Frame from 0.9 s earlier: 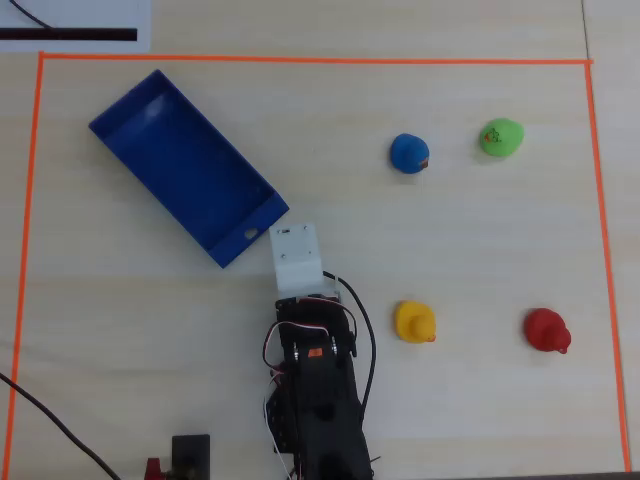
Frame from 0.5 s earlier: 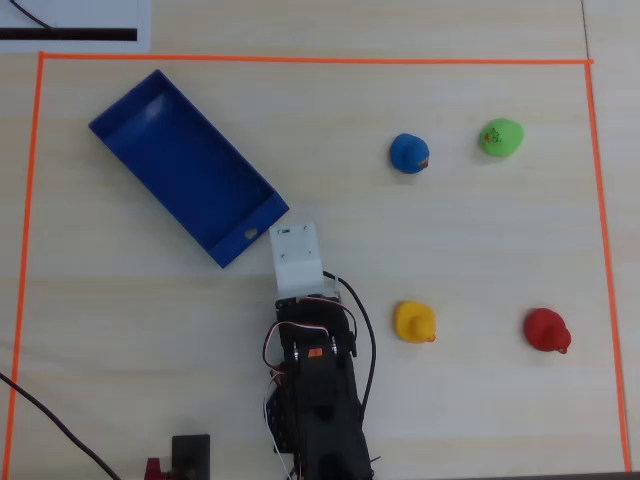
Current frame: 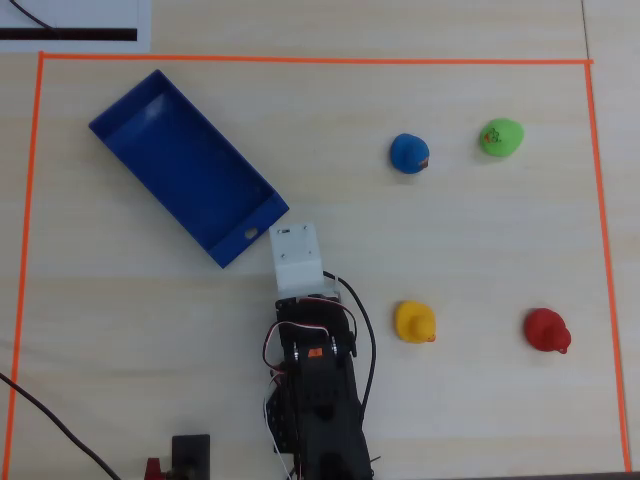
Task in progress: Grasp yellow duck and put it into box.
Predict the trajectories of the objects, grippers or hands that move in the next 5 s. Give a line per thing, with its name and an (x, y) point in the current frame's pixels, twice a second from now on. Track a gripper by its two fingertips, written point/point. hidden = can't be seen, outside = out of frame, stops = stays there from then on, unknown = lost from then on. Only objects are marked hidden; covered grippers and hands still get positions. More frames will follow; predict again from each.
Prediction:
gripper: (307, 300)/(300, 301) (307, 300)/(300, 301) (307, 300)/(300, 301) (307, 300)/(302, 301) (310, 255)/(310, 255) (407, 166)/(407, 166) (505, 283)/(483, 261) (472, 323)/(442, 292) (471, 312)/(440, 282) (424, 325)/(395, 292) (422, 331)/(394, 295)

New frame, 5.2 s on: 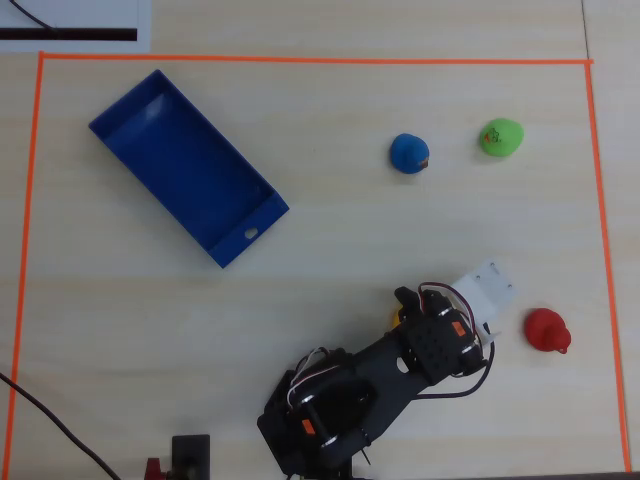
yellow rubber duck: (412, 322) (414, 323) (420, 326) hidden (305, 216) (188, 177) (168, 167) (171, 165) stops
gripper: (427, 335)/(401, 298) (432, 337)/(405, 302) (428, 344)/(417, 331) (436, 327)/(431, 322) (313, 227)/(307, 225) (195, 192)/(188, 194) (169, 156)/(156, 158) (207, 110)/(194, 109) (306, 263)/(306, 263) (312, 301)/(312, 301) (304, 301)/(304, 301)

